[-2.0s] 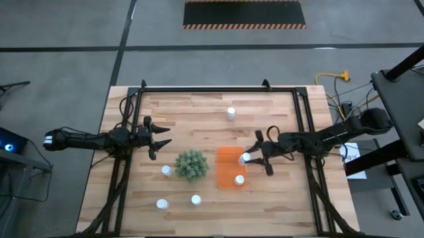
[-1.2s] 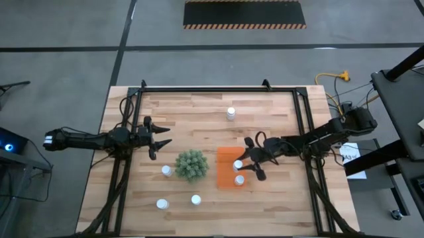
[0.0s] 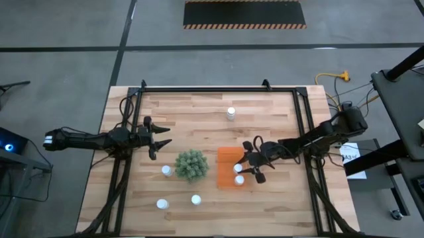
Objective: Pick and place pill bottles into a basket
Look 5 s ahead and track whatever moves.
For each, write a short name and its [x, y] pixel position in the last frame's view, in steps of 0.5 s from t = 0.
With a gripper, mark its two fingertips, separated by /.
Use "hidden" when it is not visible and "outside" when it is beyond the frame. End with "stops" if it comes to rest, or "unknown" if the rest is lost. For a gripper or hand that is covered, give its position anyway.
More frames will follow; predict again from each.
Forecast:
robot's right gripper: [237, 171]/[235, 165] [237, 173]/[234, 166] [236, 172]/[234, 166] [237, 171]/[234, 164] [237, 171]/[235, 164] [237, 168]/[234, 160] [238, 147]/[239, 138] [238, 134]/[243, 120] [240, 125]/[245, 111] [235, 120]/[239, 108] [228, 117]/[232, 105]

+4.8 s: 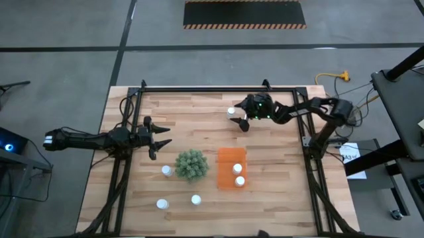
white pill bottle: [231, 114] [231, 114] [231, 114] [231, 114] [231, 113] [234, 120] [236, 126] [238, 133] [239, 147] [239, 155] [239, 156]
robot's right gripper: [230, 119]/[234, 107] [228, 117]/[232, 105] [228, 115]/[233, 104] [228, 115]/[232, 106] [229, 113]/[231, 108] [228, 113]/[230, 108] [233, 118]/[235, 113] [237, 135]/[237, 129] [238, 152]/[236, 145] [240, 158]/[237, 152] [240, 158]/[237, 152]

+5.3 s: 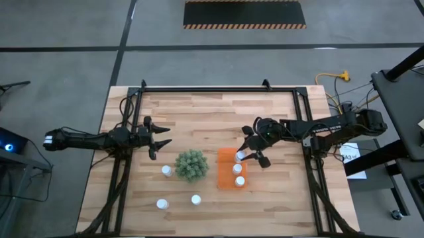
robot's right gripper: [240, 159]/[237, 153] [235, 160]/[232, 154] [237, 160]/[234, 155] [237, 160]/[235, 155] [237, 159]/[234, 152] [237, 159]/[234, 152] [235, 158]/[232, 150] [233, 157]/[230, 149] [231, 155]/[228, 148] [248, 156]/[244, 148] [258, 158]/[255, 150]

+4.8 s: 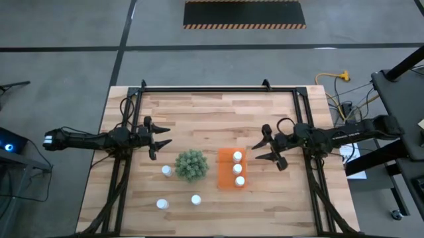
robot's right gripper: [255, 157]/[251, 149] [264, 158]/[260, 149] [278, 161]/[273, 153] [286, 160]/[282, 151] [281, 159]/[277, 150] [275, 152]/[272, 144] [271, 151]/[269, 143] stops

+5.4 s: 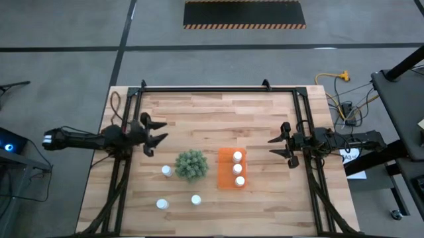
robot's left gripper: [167, 125]/[168, 134] [156, 128]/[153, 139] [161, 134]/[157, 147] [181, 147]/[176, 159] [168, 168]/[159, 180] [157, 195]/[146, 205] [171, 207]/[162, 220] [178, 211]/[174, 226] [172, 211]/[167, 225] [164, 205]/[162, 217] [162, 200]/[161, 212]

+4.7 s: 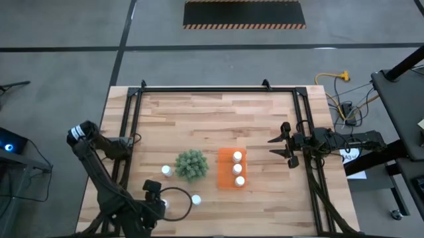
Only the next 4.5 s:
robot's left gripper: [165, 205]/[162, 217] [160, 199]/[159, 210] [161, 199]/[160, 210] [162, 200]/[161, 212] [162, 199]/[162, 210] [163, 199]/[163, 210] [164, 201]/[164, 211] [165, 201]/[165, 209] [165, 202]/[165, 209] [170, 196]/[169, 203]

